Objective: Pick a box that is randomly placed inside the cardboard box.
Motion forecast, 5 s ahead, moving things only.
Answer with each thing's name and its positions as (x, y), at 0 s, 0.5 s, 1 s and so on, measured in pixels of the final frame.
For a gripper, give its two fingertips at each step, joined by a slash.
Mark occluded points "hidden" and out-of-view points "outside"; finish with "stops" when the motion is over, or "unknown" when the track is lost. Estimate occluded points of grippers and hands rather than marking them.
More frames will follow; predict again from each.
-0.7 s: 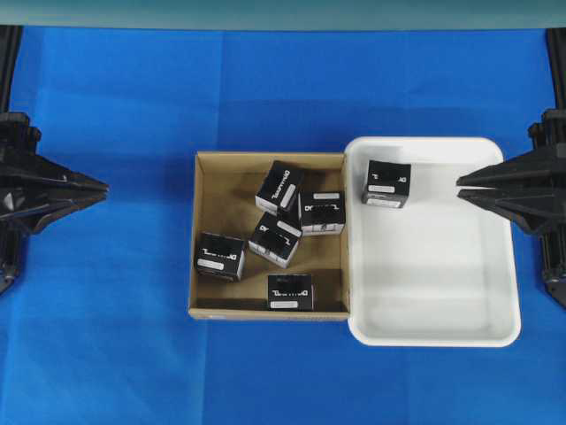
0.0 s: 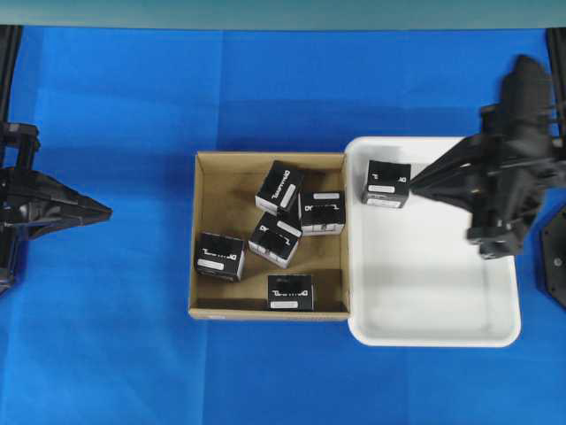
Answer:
robot's left gripper: (93, 203)/(93, 203) (93, 199)/(93, 199) (93, 198)/(93, 198) (93, 199)/(93, 199) (94, 198)/(94, 198) (93, 196)/(93, 196) (89, 191)/(89, 192) (98, 196)/(98, 196) stops
robot's right gripper: (414, 193)/(415, 188) (356, 206)/(357, 202) (317, 205)/(318, 200) (311, 203)/(312, 197) (302, 200)/(302, 190) (293, 191)/(261, 140) (291, 212)/(256, 167) (295, 215)/(260, 171) (293, 216)/(260, 174) (291, 214)/(264, 181) (277, 206)/(253, 176)

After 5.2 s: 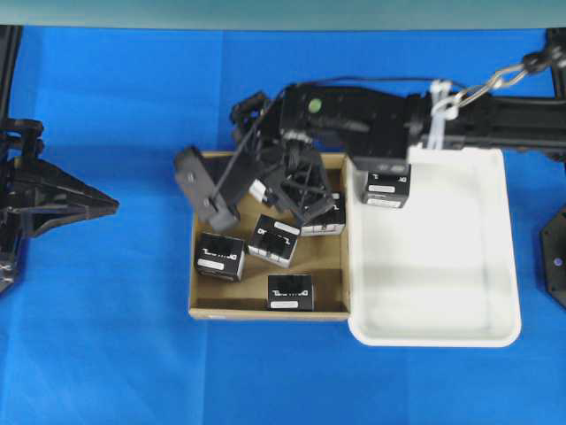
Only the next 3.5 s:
small black box with white label: (275, 181) (329, 146) (410, 167) (451, 180) (435, 181) stops
robot's right gripper: (279, 196)/(258, 164) (337, 168)/(327, 126) (450, 186)/(448, 146) (449, 205)/(448, 170) (430, 204)/(430, 172) (425, 203)/(426, 158) (416, 197)/(424, 142) (399, 150)/(420, 89)

